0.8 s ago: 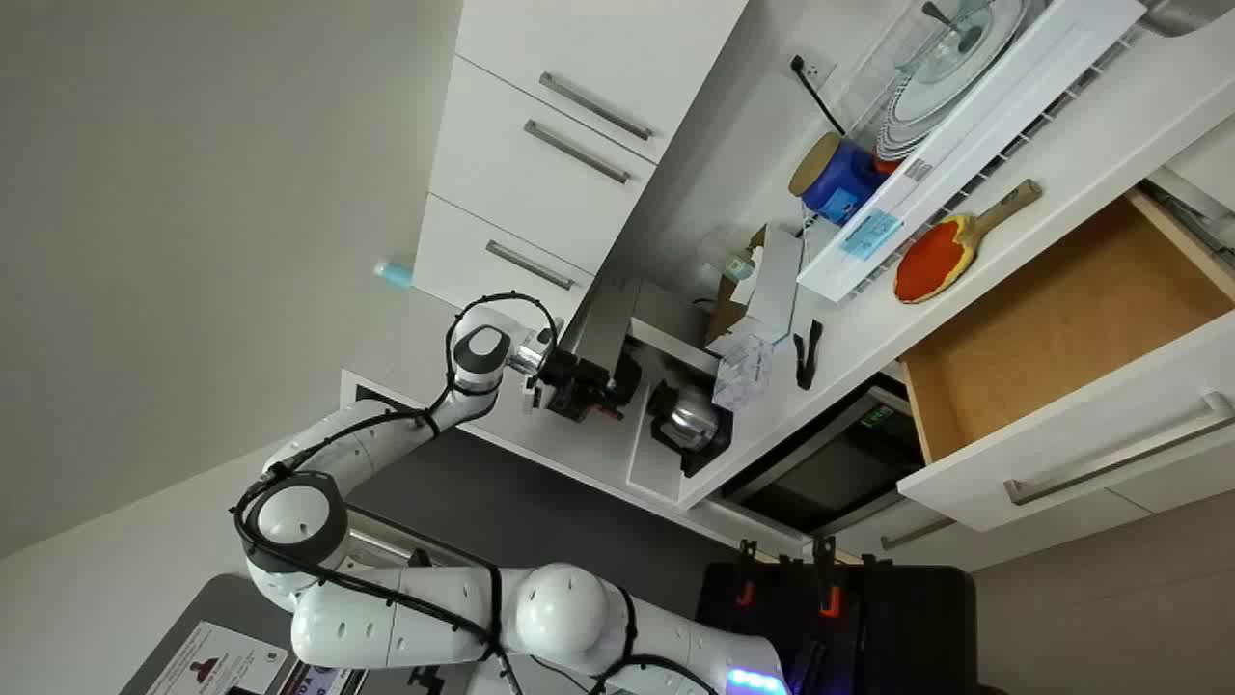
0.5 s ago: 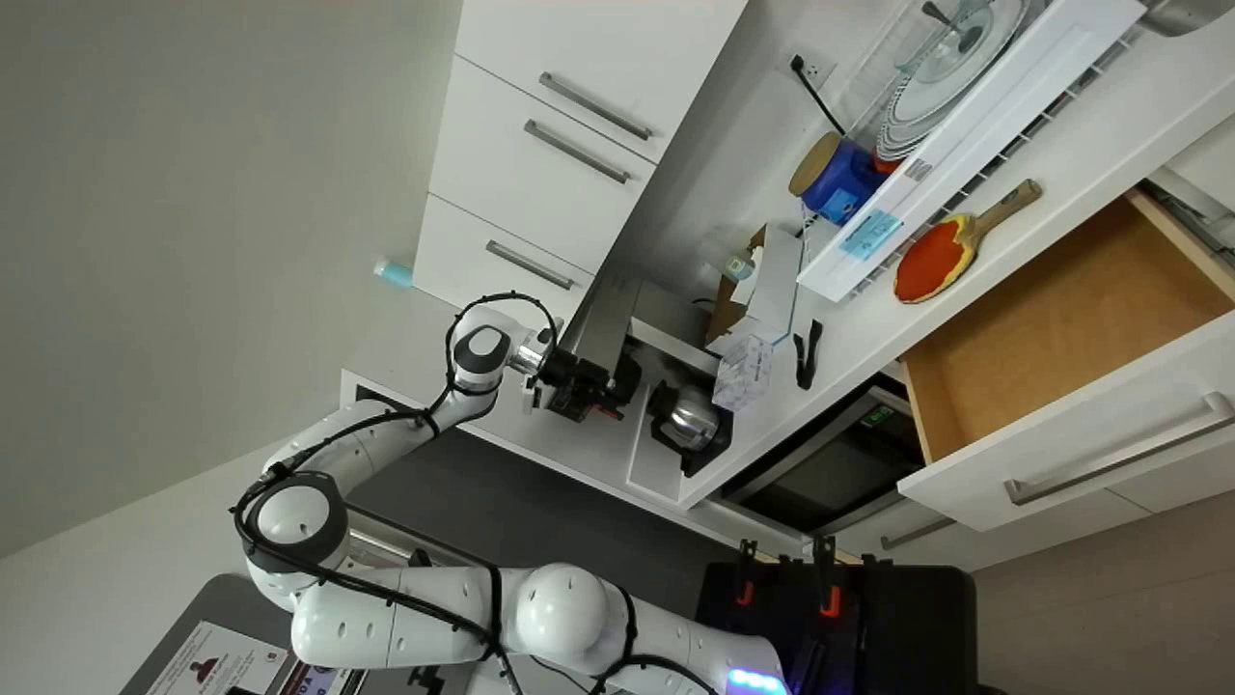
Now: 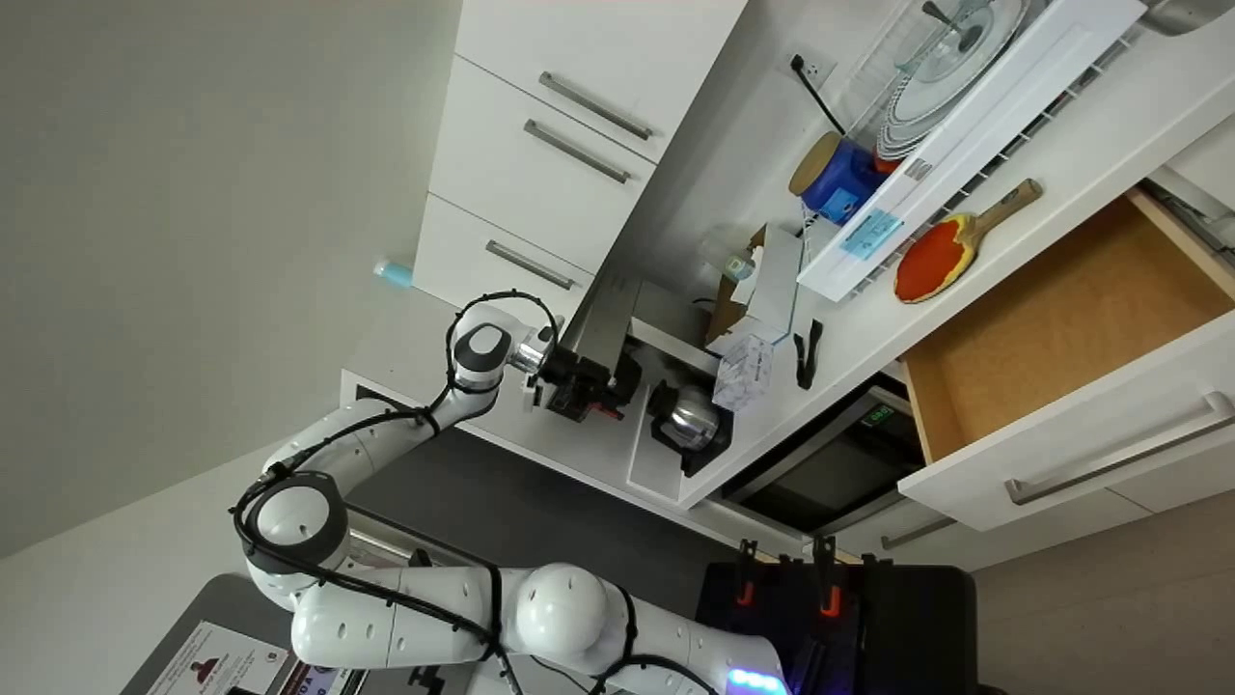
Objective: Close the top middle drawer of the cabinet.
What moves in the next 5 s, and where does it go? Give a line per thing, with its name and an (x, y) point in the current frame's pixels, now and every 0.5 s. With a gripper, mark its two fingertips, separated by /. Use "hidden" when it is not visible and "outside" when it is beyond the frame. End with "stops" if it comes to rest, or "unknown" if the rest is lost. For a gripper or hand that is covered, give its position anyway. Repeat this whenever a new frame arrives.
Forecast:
gripper: (625, 392)/(616, 405) (655, 363)/(643, 369) (717, 359)/(697, 353) (720, 361)/(700, 355) (770, 347)/(746, 321) (864, 386)/(844, 333) (903, 409)/(888, 349) (919, 412)/(912, 353) (989, 433)/(993, 410) (1042, 430)/(1043, 430) (1051, 422)/(1052, 421)

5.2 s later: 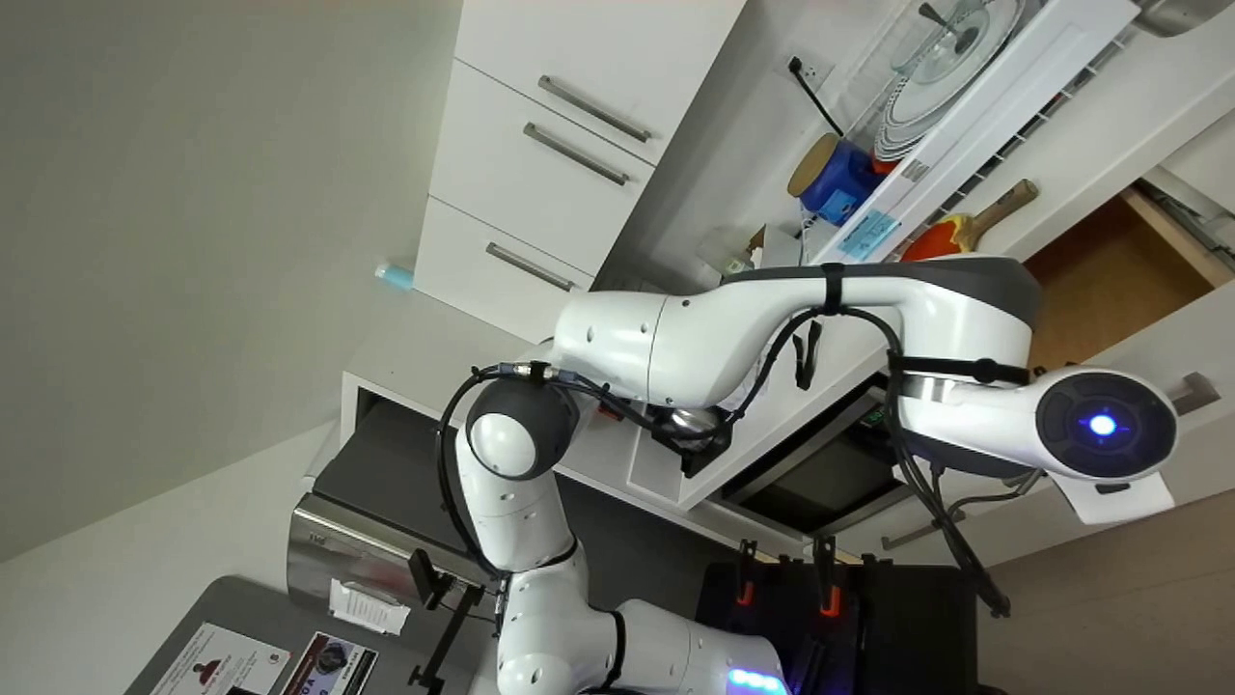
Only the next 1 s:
white drawer with wooden interior: (1071, 353) (1060, 337) (1047, 310)
gripper: (1053, 423)/(1054, 422) (1037, 398)/(1037, 397) (1001, 353)/(1001, 352)

